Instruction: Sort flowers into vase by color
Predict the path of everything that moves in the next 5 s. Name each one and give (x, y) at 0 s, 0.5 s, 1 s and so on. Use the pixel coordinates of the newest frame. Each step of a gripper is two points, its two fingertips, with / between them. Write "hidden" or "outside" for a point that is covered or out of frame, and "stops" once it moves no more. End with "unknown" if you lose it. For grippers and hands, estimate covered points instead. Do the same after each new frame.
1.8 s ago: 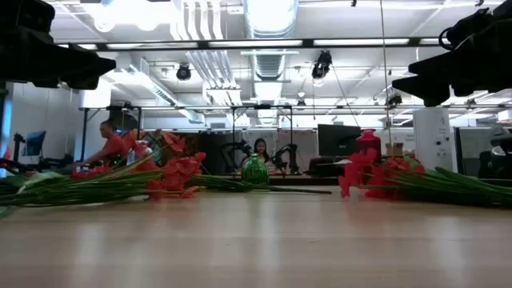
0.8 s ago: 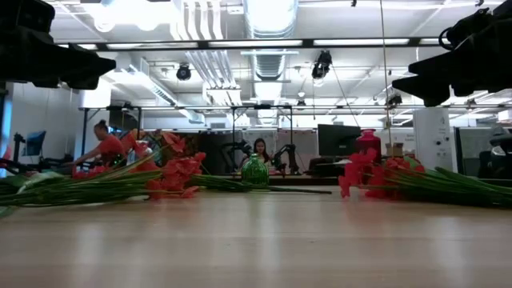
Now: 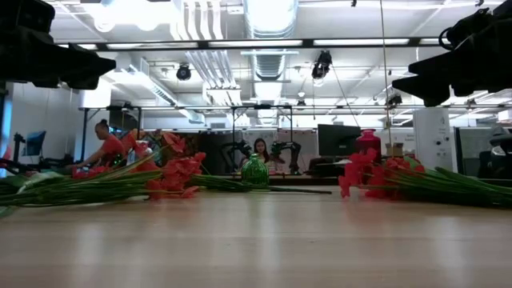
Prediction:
robot's left gripper: (111, 64)/(98, 61) (111, 64)/(98, 61) (113, 47)/(101, 39) (109, 4)/outside (111, 6)/outside (124, 15)/outside (155, 24)/(150, 11) (158, 59)/(157, 55) (158, 38)/(160, 34) (151, 47)/(153, 48) (151, 44)/(151, 47)
robot's right gripper: (409, 82)/(393, 95) (409, 82)/(393, 95) (407, 83)/(392, 92) (394, 79)/(391, 97) (393, 78)/(391, 99) (393, 66)/(390, 91) (378, 63)/(376, 84) (344, 61)/(344, 71) (291, 88)/(295, 92) (242, 144)/(250, 142) (224, 171)/(235, 167)

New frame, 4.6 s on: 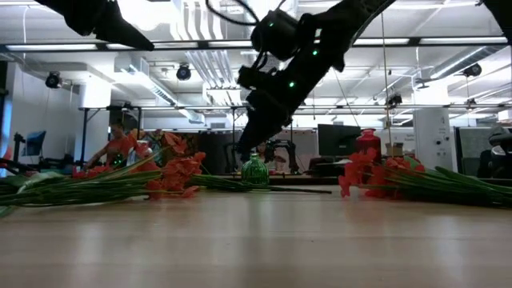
small bunch of red flowers: (230, 181) (230, 181) (230, 181) (230, 181) (228, 173) (230, 136) (231, 98) (238, 58) (248, 37) (257, 28) (271, 23)
robot's left gripper: (151, 46)/(153, 48) (151, 44)/(151, 46) (150, 42)/(150, 44) (148, 41)/(150, 44) (148, 41)/(151, 44) (145, 35)/(150, 39) (138, 23)/(146, 26) (143, 21)/(149, 22) (157, 22)/(153, 21) outside outside
robot's right gripper: (238, 152)/(246, 149) (222, 174)/(233, 170) (224, 180)/(233, 176) (227, 186)/(234, 182) (224, 193)/(228, 191) (227, 178)/(227, 178) (235, 114)/(235, 115) (241, 62)/(242, 62) (248, 28)/(248, 29) (251, 14)/(251, 15) (265, 6)/(265, 6)

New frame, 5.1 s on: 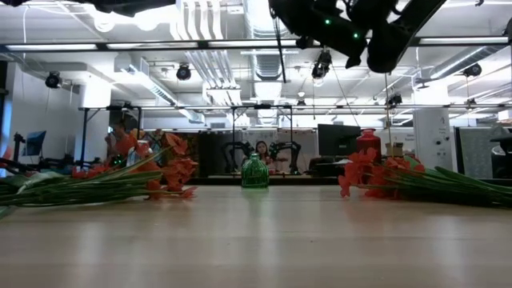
small bunch of red flowers: (274, 22) (257, 30) (250, 26) (266, 28) (307, 31) (334, 35) (346, 39) (344, 34) (354, 43) (349, 50) (342, 56)
robot's left gripper: outside (181, 11)/(175, 5) (177, 3)/outside (180, 9)/(173, 3) (181, 14)/(175, 8) (181, 13)/(176, 7) (183, 30)/(183, 25) stops
robot's right gripper: (270, 1)/(270, 1) (251, 18)/(252, 19) outside (257, 20)/(257, 20) (304, 25)/(305, 25) (334, 36)/(334, 36) (343, 41)/(344, 42) (341, 32)/(342, 33) (351, 43)/(351, 43) (347, 55)/(347, 56) (341, 60)/(342, 60)

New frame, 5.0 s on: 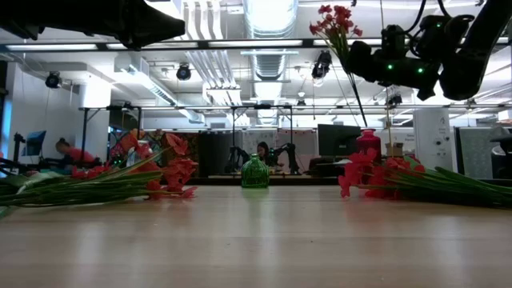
small bunch of red flowers: (342, 56) (338, 64) (337, 69) (336, 91) (339, 90) (348, 92) stops
robot's left gripper: (183, 30)/(183, 26) (183, 30)/(183, 26) (183, 32)/(183, 27) (183, 32)/(183, 27) (183, 32)/(183, 28) (183, 32)/(183, 28) (183, 33)/(183, 28) (183, 33)/(183, 28) (181, 46)/(181, 38) (129, 61)/(127, 48) (62, 99)/(69, 86)
robot's right gripper: (341, 60)/(342, 60) (338, 67)/(339, 67) (338, 67)/(340, 68) (336, 67)/(341, 69) (338, 72)/(345, 75) (344, 72)/(352, 76) (353, 74)/(360, 78) (356, 77)/(366, 84) (368, 88)/(379, 95) (387, 99)/(399, 106) (404, 105)/(416, 113)

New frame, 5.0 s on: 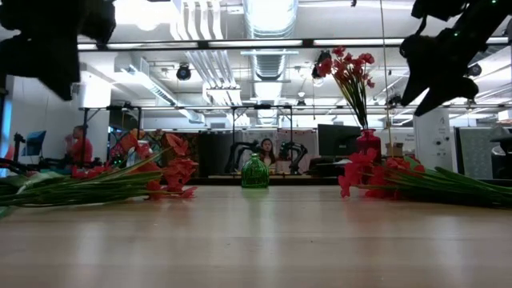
robot's left gripper: (62, 99)/(69, 86) (17, 112)/(39, 102) outside/(26, 131) outside/(25, 161) outside/(29, 178) outside/(31, 183) outside/(33, 184) outside/(28, 185) outside/(28, 185) outside/(30, 186) (2, 195)/(31, 198)
robot's right gripper: (404, 105)/(416, 113) (405, 102)/(414, 111) (408, 103)/(415, 111) (412, 105)/(418, 113) (412, 105)/(418, 113) (413, 107)/(419, 115) (407, 105)/(415, 114) (405, 102)/(415, 114) (383, 106)/(391, 115) (397, 105)/(404, 114) (397, 106)/(402, 114)

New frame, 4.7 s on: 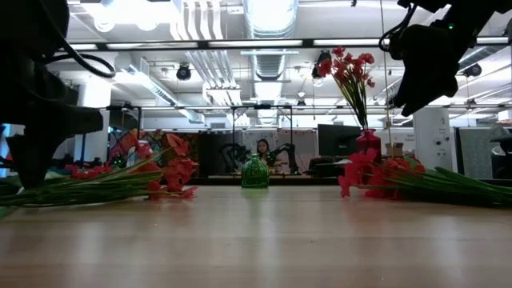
tulip with green leaves: (53, 182) (61, 176) (69, 170) (77, 164) (105, 108) (149, 63) (194, 18) (186, 35) (178, 53) (168, 55) (158, 51)
robot's left gripper: outside/(32, 193) (8, 196)/(26, 197) (18, 197)/(19, 197) (23, 154)/(23, 154) (115, 59)/(115, 59) outside outside (184, 62)/(184, 62) (174, 69)/(174, 69) (165, 76)/(165, 76) (158, 69)/(158, 69)
robot's right gripper: (397, 106)/(403, 115) (394, 104)/(400, 113) (394, 104)/(400, 113) (394, 105)/(400, 113) (394, 104)/(399, 112) (374, 84)/(375, 95) (370, 79)/(370, 91) (365, 75)/(365, 87) (365, 77)/(364, 88) (360, 73)/(360, 85) (332, 9)/(331, 26)

